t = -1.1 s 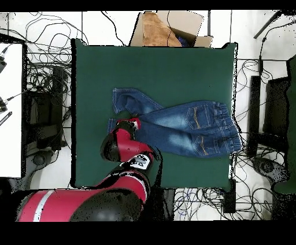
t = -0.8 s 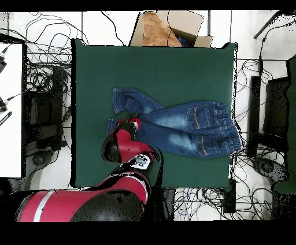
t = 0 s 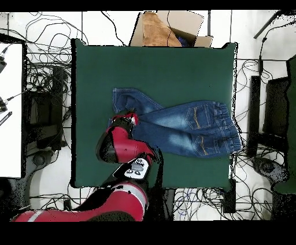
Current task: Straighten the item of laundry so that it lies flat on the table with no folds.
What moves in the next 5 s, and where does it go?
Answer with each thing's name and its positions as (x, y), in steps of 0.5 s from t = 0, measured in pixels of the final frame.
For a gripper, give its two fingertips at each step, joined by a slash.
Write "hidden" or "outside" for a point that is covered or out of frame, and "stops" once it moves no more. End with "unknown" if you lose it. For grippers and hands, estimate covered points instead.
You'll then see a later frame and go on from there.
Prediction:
gripper: (133, 109)/(133, 109) (134, 108)/(134, 108) (132, 105)/(132, 105) (126, 106)/(126, 106) (119, 100)/(119, 100) (114, 95)/(114, 95) (113, 96)/(113, 96) (113, 97)/(113, 97) (113, 97)/(113, 97) (115, 92)/(115, 92) (116, 86)/(116, 86)

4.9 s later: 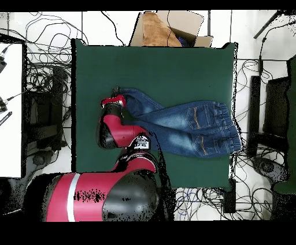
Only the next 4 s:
gripper: (116, 88)/(116, 88) (116, 84)/(116, 84) (117, 88)/(117, 88) (117, 85)/(117, 85) (117, 85)/(117, 85) (118, 86)/(118, 86) (120, 86)/(120, 86) (119, 83)/(119, 83) (122, 87)/(122, 87)

